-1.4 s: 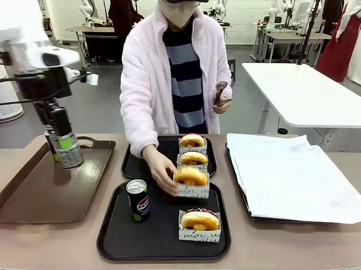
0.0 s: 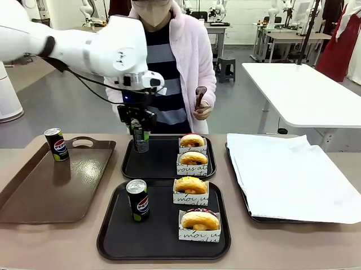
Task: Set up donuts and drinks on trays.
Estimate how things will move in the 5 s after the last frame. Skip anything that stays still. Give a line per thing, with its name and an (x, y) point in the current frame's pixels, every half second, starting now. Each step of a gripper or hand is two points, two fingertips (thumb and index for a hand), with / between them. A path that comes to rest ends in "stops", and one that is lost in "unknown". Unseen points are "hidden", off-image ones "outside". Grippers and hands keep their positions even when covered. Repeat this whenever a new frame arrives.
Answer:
black Pepsi can: (140, 136) (146, 141) (151, 145) stops
metal tongs: (200, 101) (202, 102) (205, 104) (209, 105) (212, 106) (213, 105) (213, 105) (213, 105) (214, 106) stops
hand on the left: (133, 130)/(130, 133) (135, 124)/(133, 129) (138, 119)/(137, 125) (142, 119)/(141, 124) (147, 118)/(146, 123) (151, 117)/(149, 122) stops
hand on the right: (198, 109)/(193, 113) (200, 109)/(196, 114) (203, 110)/(198, 115) (206, 111)/(202, 116) (209, 112)/(205, 116) (210, 111)/(205, 116) (210, 111)/(206, 115) (210, 112)/(206, 115) stops
robot's left gripper: (145, 138)/(133, 134) (155, 145)/(143, 141) (156, 148)/(145, 144) (158, 148)/(143, 144) (160, 146)/(141, 140) (157, 131)/(138, 127) (114, 127)/(94, 123) (85, 137)/(65, 134) (66, 135)/(44, 134) (53, 136)/(28, 134) (57, 137)/(33, 136)

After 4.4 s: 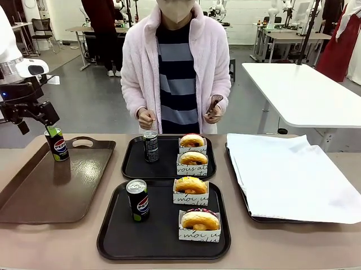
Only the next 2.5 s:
robot's left gripper: (53, 136)/(28, 134) (57, 137)/(32, 135) (44, 129)/(30, 138) (1, 129)/(5, 151) outside/(3, 142) outside/(4, 142)

